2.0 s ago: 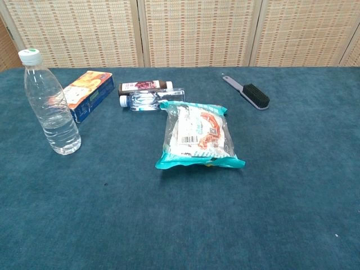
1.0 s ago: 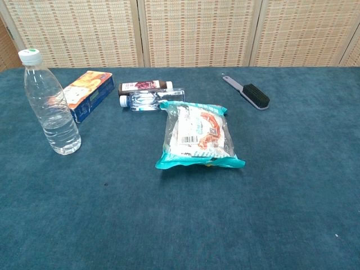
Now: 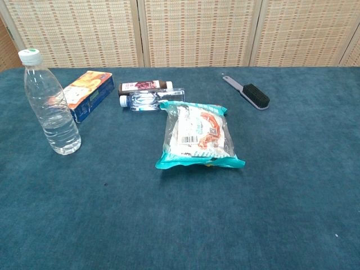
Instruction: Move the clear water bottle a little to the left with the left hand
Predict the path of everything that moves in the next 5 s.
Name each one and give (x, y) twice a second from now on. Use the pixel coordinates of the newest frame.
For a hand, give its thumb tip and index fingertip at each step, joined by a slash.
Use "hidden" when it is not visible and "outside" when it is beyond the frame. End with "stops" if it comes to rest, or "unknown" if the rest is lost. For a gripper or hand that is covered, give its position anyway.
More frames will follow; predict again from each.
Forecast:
clear water bottle with white cap: (51, 105) (51, 105) (51, 105) (51, 105) (54, 105) (61, 104) (64, 105) (57, 97) (22, 67) (15, 60) (18, 67)
left robot hand: outside outside (33, 129)/(25, 98) (48, 120)/(41, 92) (62, 119)/(54, 91) (71, 113)/(61, 85) (74, 115)/(68, 88) (65, 102)/(66, 82) (32, 76)/(34, 52) (21, 60)/(26, 40) (16, 57)/(25, 45)

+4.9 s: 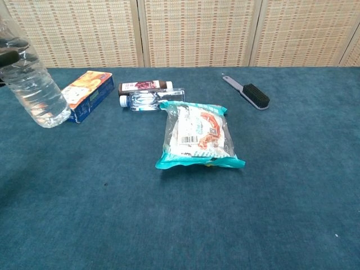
clear water bottle with white cap: (21, 67) (5, 67) (13, 71) (1, 64) (3, 46) (7, 51) (7, 67) (18, 97) (22, 109) (19, 109) (16, 109)
left robot hand: (18, 55)/(28, 44) (9, 68)/(12, 49) (11, 65)/(18, 52) (7, 64)/(11, 43) (11, 50)/(14, 26) (16, 57)/(19, 34) (15, 73)/(17, 54) (26, 99)/(28, 81) (30, 118)/(25, 90) (15, 128)/(10, 91) outside

